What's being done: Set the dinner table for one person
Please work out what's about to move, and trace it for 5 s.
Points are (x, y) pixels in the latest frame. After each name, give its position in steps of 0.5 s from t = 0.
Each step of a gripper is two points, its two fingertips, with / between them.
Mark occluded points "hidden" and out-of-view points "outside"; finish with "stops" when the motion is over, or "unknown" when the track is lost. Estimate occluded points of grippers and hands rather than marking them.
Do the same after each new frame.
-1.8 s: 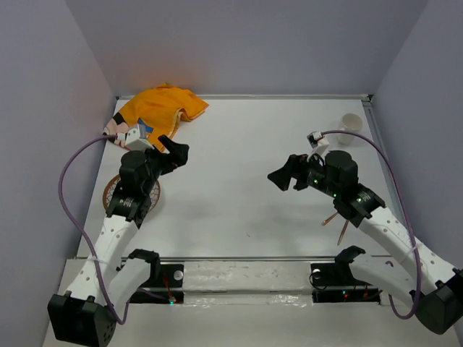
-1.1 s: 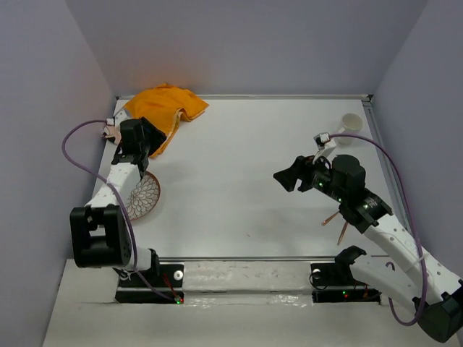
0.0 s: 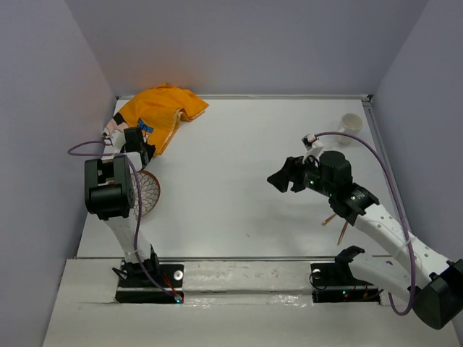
orange Mickey Mouse placemat: (155, 116) (182, 123) (209, 134) (218, 138) (215, 137) (230, 126) (241, 143) (245, 116) (244, 109) (242, 136) (245, 138)
robot's left gripper: (149, 152)/(150, 149) (180, 132)/(180, 132) (224, 119)/(224, 119) (217, 128)/(217, 128) (213, 127)/(213, 127) (171, 89)/(171, 89) (150, 85)/(150, 85) (168, 70)/(168, 70) (166, 104)/(166, 101) (167, 159)/(169, 143) (153, 154)/(162, 141)
robot's right gripper: (266, 179)/(279, 175) (263, 177)/(277, 175) (270, 158)/(286, 161) (266, 157)/(274, 163) (256, 148)/(257, 149) (287, 112)/(287, 112) (326, 102)/(326, 102) (307, 70)/(307, 70) (314, 87)/(314, 87) (300, 169)/(300, 169) (313, 171)/(314, 172)

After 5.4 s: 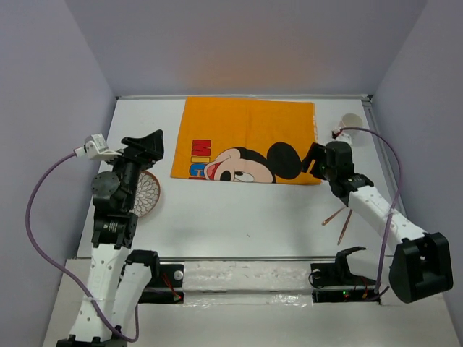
orange Mickey Mouse placemat: (247, 141) (247, 141) (246, 142) (243, 148) (241, 154) (241, 154) (241, 155) (242, 157) stops
robot's left gripper: (141, 140)/(159, 131) (129, 145)/(156, 143) (131, 147)/(158, 145) (131, 147)/(158, 145) (131, 147)/(158, 145) (131, 147)/(157, 145) (131, 147)/(157, 145) (131, 147)/(158, 145) (131, 147)/(157, 145) (127, 147)/(154, 144) (124, 147)/(151, 142)
robot's right gripper: (300, 163)/(317, 168) (200, 176)/(211, 168) (192, 180)/(198, 173) (190, 186)/(190, 186) (198, 196)/(198, 196) (189, 197)/(198, 192) (260, 169)/(262, 169) (280, 180)/(282, 180) (280, 187)/(287, 188) (196, 176)/(210, 172) (154, 188)/(165, 186)

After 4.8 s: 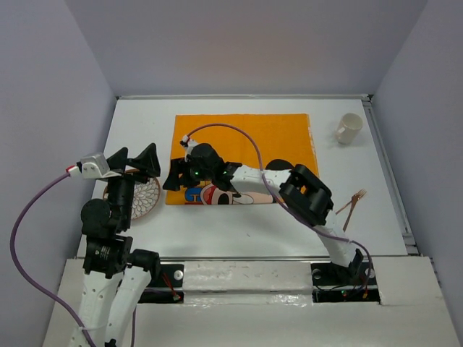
flower-patterned plate: (132, 194) (132, 194) (132, 195) (133, 195) (159, 181) (241, 130) (242, 152) stops
robot's left gripper: (125, 147)/(152, 143) (124, 147)/(151, 142) (125, 147)/(151, 142) (123, 147)/(150, 143) (113, 151)/(140, 145) (123, 149)/(150, 147) (125, 149)/(152, 148) (125, 149)/(152, 148) (125, 151)/(151, 149) (127, 153)/(154, 154) (129, 154)/(156, 156)
robot's right gripper: (164, 187)/(176, 183) (156, 191)/(160, 191) (151, 189)/(157, 190) (154, 195)/(154, 195) (173, 181)/(173, 181) (263, 142)/(263, 142) (261, 157)/(261, 157) (258, 158)/(261, 161) (277, 138)/(286, 144) (361, 121)/(370, 131) (361, 129)/(361, 129)

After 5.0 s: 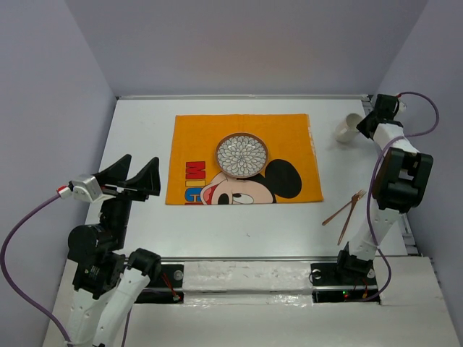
white mug: (349, 128) (323, 112) (300, 116) stops
copper fork: (344, 207) (344, 207) (344, 207) (344, 207) (344, 207) (344, 207) (344, 207) (344, 207) (343, 206) (342, 196) (318, 161)
robot's left gripper: (129, 154)/(156, 156) (130, 154)/(156, 156) (129, 154)/(156, 156) (129, 154)/(156, 156) (129, 154)/(156, 156) (130, 156)/(156, 160) (126, 162)/(151, 168) (117, 165)/(141, 164) stops
robot's right gripper: (361, 129)/(361, 129) (338, 111)/(338, 111) (312, 111)/(312, 111) (311, 112)/(311, 112) (307, 110)/(314, 111) (321, 114)/(335, 120) (337, 188)/(346, 195) (339, 200)/(346, 207) (340, 204)/(343, 207) (342, 197)/(342, 197) (333, 157)/(333, 157)

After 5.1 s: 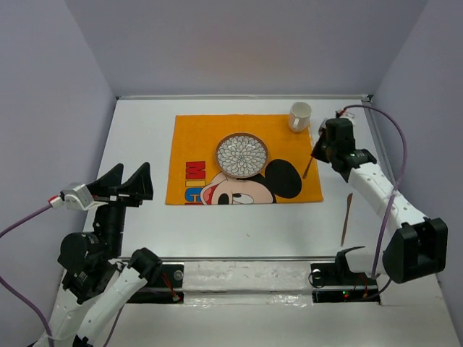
copper fork: (313, 154) (232, 147) (202, 148) (199, 159) stops
copper knife: (347, 218) hidden (347, 218) (347, 218) (347, 218) (347, 218) (347, 218) (347, 218) (346, 218) (344, 216) (341, 207)
robot's left gripper: (121, 163)/(146, 162) (126, 159)/(152, 156) (126, 157)/(152, 155) (127, 157)/(154, 155) (128, 157)/(155, 155) (128, 157)/(155, 155) (122, 162)/(148, 163) (118, 167)/(141, 170) stops
robot's right gripper: (317, 150)/(317, 150) (233, 149)/(233, 149) (204, 151)/(204, 151) (200, 158)/(200, 158) (199, 160)/(201, 161) (196, 159)/(202, 159) (311, 157)/(318, 162) (344, 204)/(351, 212) (344, 215)/(349, 220) (344, 214)/(346, 216) (342, 207)/(342, 207)

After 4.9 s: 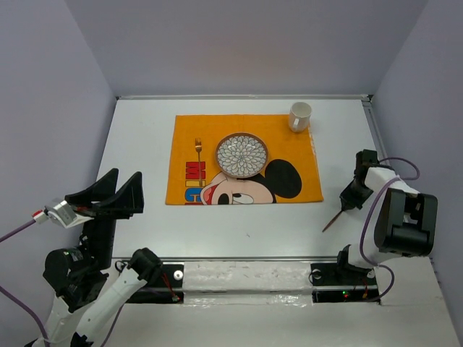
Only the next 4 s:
copper knife: (341, 212) (337, 190) (310, 164) (284, 163) (283, 156) stops
robot's left gripper: (115, 168)/(138, 171) (122, 164)/(146, 167) (127, 161)/(152, 162) (128, 160)/(154, 159) (128, 159)/(155, 158) (128, 159)/(154, 158) (126, 159)/(152, 156) (131, 155)/(159, 151) (142, 142)/(170, 141)
robot's right gripper: (342, 208)/(342, 208) (342, 188)/(342, 188) (314, 160)/(314, 160) (283, 159)/(283, 159) (282, 152)/(282, 152) (284, 151)/(285, 151) (281, 149)/(287, 149) (291, 124)/(313, 121) (341, 140)/(364, 136)

